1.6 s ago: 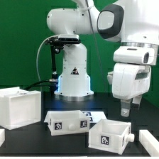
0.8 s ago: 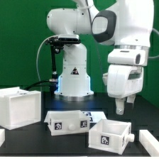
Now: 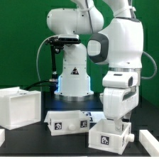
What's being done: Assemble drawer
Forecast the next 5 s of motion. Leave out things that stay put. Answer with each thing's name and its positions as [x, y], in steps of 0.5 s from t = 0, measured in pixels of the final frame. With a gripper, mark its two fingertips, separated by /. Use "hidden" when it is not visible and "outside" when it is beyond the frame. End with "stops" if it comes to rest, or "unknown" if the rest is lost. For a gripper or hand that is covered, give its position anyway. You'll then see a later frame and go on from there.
small white drawer with knob: [111, 136] [113, 124] [115, 113] [114, 112] [120, 117] [119, 118] stops
gripper: [120, 131]/[127, 125] [125, 125]/[125, 125] [133, 108]/[133, 108] [129, 110]/[130, 109] [134, 113]/[134, 113] [133, 116]/[134, 116] [120, 108]/[131, 105] [111, 98]/[124, 96] [87, 91]/[102, 90] [78, 87]/[94, 86] [53, 93]/[73, 91]

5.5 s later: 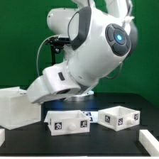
large white drawer housing: [19, 108] [19, 108] [19, 108] [19, 108] [19, 108] [19, 108] [19, 108] [19, 107] [20, 99] [22, 101] [13, 101]
gripper: [46, 102]/[64, 98] [37, 104]/[56, 100] [31, 104]/[49, 102] [31, 105]/[48, 104] [30, 109]/[47, 107] [31, 111]/[47, 108] [38, 110]/[42, 109] [40, 110]/[40, 110] [43, 96]/[44, 96] [46, 89]/[46, 89] [34, 91]/[35, 91]

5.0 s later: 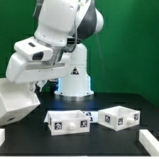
large white drawer housing: [13, 101] [15, 112] [12, 112] stops
gripper: [34, 91]/[35, 91] [40, 99]/[40, 99] [46, 112]/[46, 112] [40, 113]/[52, 108] [49, 114]/[61, 108] [48, 117]/[52, 105] [49, 118]/[52, 105] [49, 119]/[52, 106] [48, 118]/[54, 107] [48, 118]/[56, 110] [47, 121]/[50, 113]

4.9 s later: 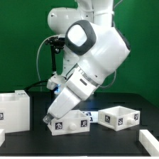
small white drawer with knob: [69, 122] [65, 121] [64, 121] [63, 121] stops
gripper: [47, 121]/[51, 113] [48, 120]/[48, 115] [50, 118]/[50, 114] [48, 119]/[49, 115] [43, 117]/[44, 112] [40, 116]/[42, 110] [29, 117]/[32, 110] [23, 120]/[26, 113] [21, 122]/[24, 113] [18, 124]/[21, 114] [19, 121]/[20, 117]

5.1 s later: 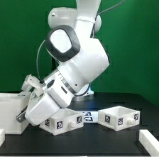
large white drawer housing: [10, 113] [6, 113] [6, 113] [6, 114] [6, 114] [6, 114] [7, 113] [15, 98] [28, 79] [42, 78] [60, 74]
gripper: [19, 120]/[20, 118] [20, 119]/[20, 119] [20, 119]/[20, 119] [21, 124]/[22, 117] [13, 126]/[16, 116] [14, 124]/[15, 118] [15, 122]/[15, 121] [27, 107]/[27, 107] [41, 86]/[42, 85] [59, 73]/[59, 72] [69, 66]/[70, 66]

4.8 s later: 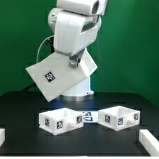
large white drawer housing: [61, 72] [58, 76] [79, 84] [83, 90] [89, 85] [93, 90] [101, 96] [90, 104] [74, 112] [87, 116] [88, 117]
gripper: [74, 66]/[74, 66] [64, 71]/[64, 70] [86, 80]/[87, 79] [76, 83]/[76, 82] [87, 84]/[88, 83] [84, 89]/[85, 88] [96, 81]/[97, 81] [89, 89]/[90, 89] [63, 93]/[64, 93] [86, 94]/[86, 94] [98, 95]/[98, 95]

